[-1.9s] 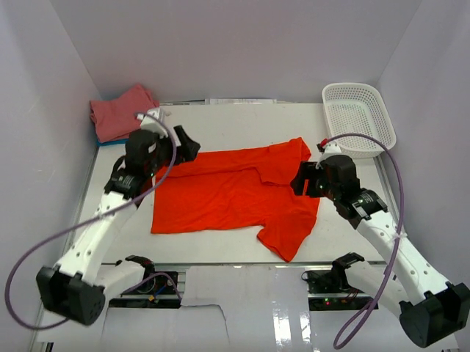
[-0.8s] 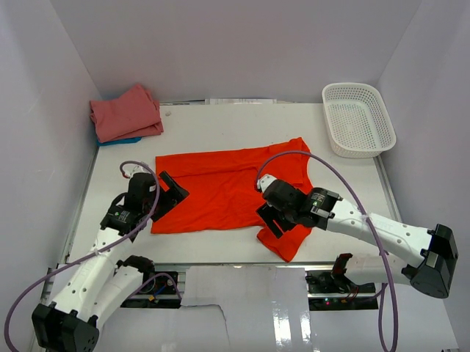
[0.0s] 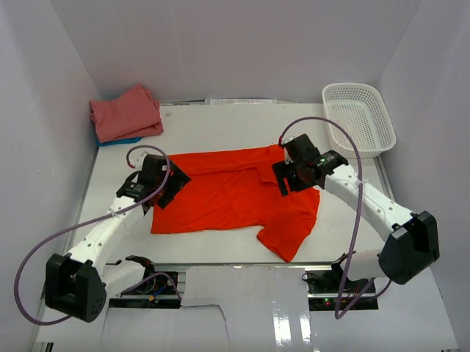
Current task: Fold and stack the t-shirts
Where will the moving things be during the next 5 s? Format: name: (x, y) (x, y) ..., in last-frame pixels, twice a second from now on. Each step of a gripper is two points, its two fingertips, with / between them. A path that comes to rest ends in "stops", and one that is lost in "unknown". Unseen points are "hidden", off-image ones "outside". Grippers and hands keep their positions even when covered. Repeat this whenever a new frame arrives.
orange-red t-shirt: (242, 193) (242, 193) (242, 193) (242, 193) (243, 191) (246, 189) (245, 183) (244, 175) stops
robot's left gripper: (173, 197)/(189, 180) (185, 157)/(206, 150) (188, 161)/(209, 158) (188, 154)/(208, 152) (184, 157)/(205, 154) (182, 161)/(202, 157) (184, 155)/(203, 151) (183, 145)/(202, 141) (179, 143)/(198, 137) (150, 131)/(172, 122) (163, 191)/(179, 176)
robot's right gripper: (281, 193)/(300, 186) (262, 170)/(280, 166) (266, 161)/(284, 159) (273, 148)/(291, 147) (282, 148)/(299, 148) (289, 147)/(307, 148) (288, 144)/(306, 146) (285, 134)/(302, 135) (288, 130)/(306, 131) (284, 126)/(307, 122) (278, 208)/(296, 199)

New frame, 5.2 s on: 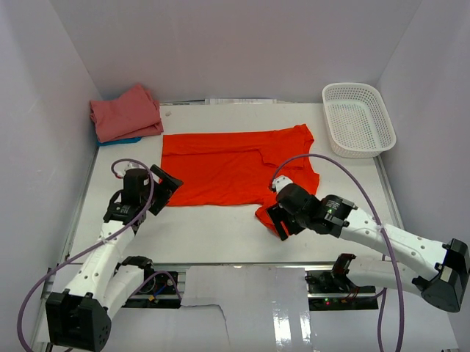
robot's left gripper: (168, 199)/(181, 182) (167, 208)/(175, 189) (161, 204)/(168, 184) (153, 200)/(159, 181) (151, 200)/(158, 181) (151, 201)/(158, 182) (152, 208)/(158, 189) (152, 209)/(157, 191) (152, 206)/(156, 190) (158, 202)/(161, 188) (159, 205)/(162, 196)
robot's right gripper: (278, 230)/(295, 219) (281, 242)/(296, 230) (277, 242)/(291, 229) (274, 239)/(286, 228) (279, 235)/(285, 230) (283, 235)/(285, 234) stops

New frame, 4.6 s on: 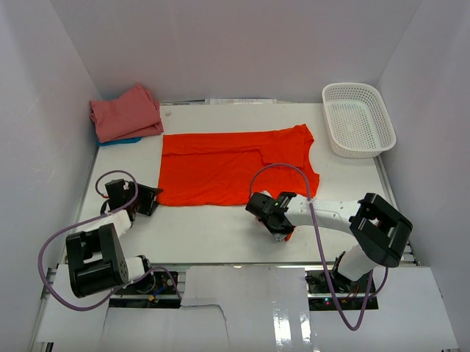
orange-red t-shirt: (242, 172) (242, 172) (242, 172) (242, 170) (241, 168) (240, 167) (240, 164) (239, 162) stops
robot's left gripper: (158, 202)/(161, 191) (160, 206)/(161, 201) (162, 206)/(162, 206) (161, 199)/(161, 199) (159, 187)/(159, 187) (161, 182)/(161, 182) (162, 183)/(162, 183) (160, 176)/(160, 176) (159, 171)/(159, 171) (159, 169)/(159, 169) (159, 167)/(159, 167)
robot's right gripper: (284, 235)/(285, 235) (284, 235)/(285, 235) (286, 233)/(286, 233) (285, 213)/(285, 213) (292, 200)/(292, 200) (291, 184)/(292, 184) (301, 176)/(301, 176) (308, 171)/(308, 171) (306, 161)/(306, 161) (302, 160)/(302, 160) (301, 152)/(301, 152)

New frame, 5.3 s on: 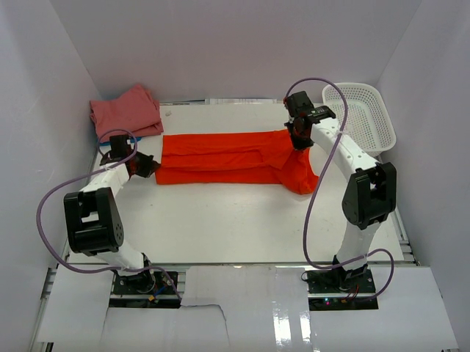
robot's left gripper: (159, 165)/(159, 165) (161, 159)/(161, 159) (164, 157)/(164, 157) (164, 153)/(164, 153) (166, 155)/(166, 155) (166, 155)/(166, 155) (163, 161)/(169, 145) (162, 147)/(171, 132) (174, 162)/(188, 153) stops
robot's right gripper: (302, 149)/(302, 149) (303, 145)/(303, 145) (303, 144)/(303, 144) (302, 141)/(302, 141) (301, 142)/(301, 142) (298, 136)/(299, 136) (295, 136)/(300, 134) (294, 137)/(310, 132) (301, 166)/(319, 168) (299, 172)/(313, 175) (298, 174)/(310, 177)

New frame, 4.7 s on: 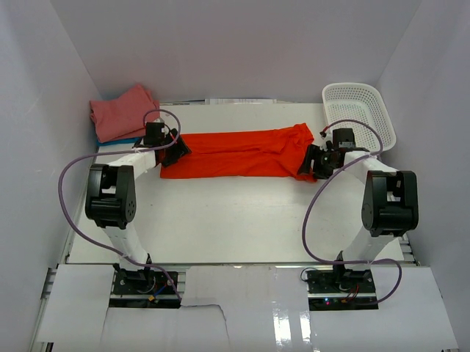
robot's left gripper: (177, 160)/(190, 152) (177, 160)/(190, 152) (176, 160)/(189, 152) (175, 160)/(188, 152) (173, 160)/(187, 152) (173, 160)/(187, 153) (172, 161)/(185, 153) (197, 136)/(212, 129) (244, 145)/(259, 141) (257, 145)/(273, 154) (266, 150)/(274, 166)
robot's right gripper: (298, 173)/(311, 177) (298, 175)/(311, 179) (307, 177)/(310, 178) (312, 179)/(313, 180) (318, 167)/(319, 168) (320, 173)/(324, 174) (322, 165)/(335, 168) (301, 153)/(302, 153) (295, 164)/(295, 164) (296, 172)/(296, 172) (296, 171)/(296, 171)

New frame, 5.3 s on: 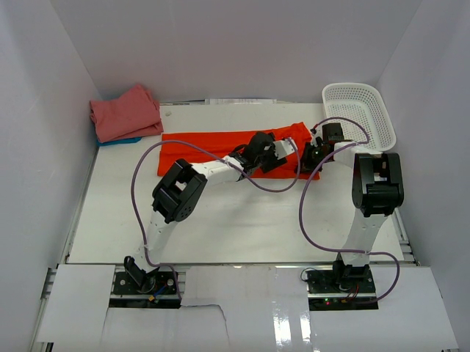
robot's left gripper: (265, 146)/(273, 161) (272, 138)/(279, 154) (275, 142)/(280, 157) (276, 150)/(279, 160) (277, 148)/(277, 148) (270, 140)/(270, 140) (266, 133)/(266, 133) (251, 123)/(264, 134) (228, 120)/(245, 127) (194, 114)/(217, 116) (179, 139)/(201, 142)
robot's right gripper: (295, 171)/(295, 171) (295, 171)/(295, 171) (295, 171)/(295, 171) (295, 171)/(295, 171) (295, 171)/(295, 171) (295, 171)/(295, 171) (295, 170)/(295, 170) (295, 170)/(295, 170) (295, 171)/(295, 171) (306, 169)/(307, 169) (302, 166)/(304, 167)

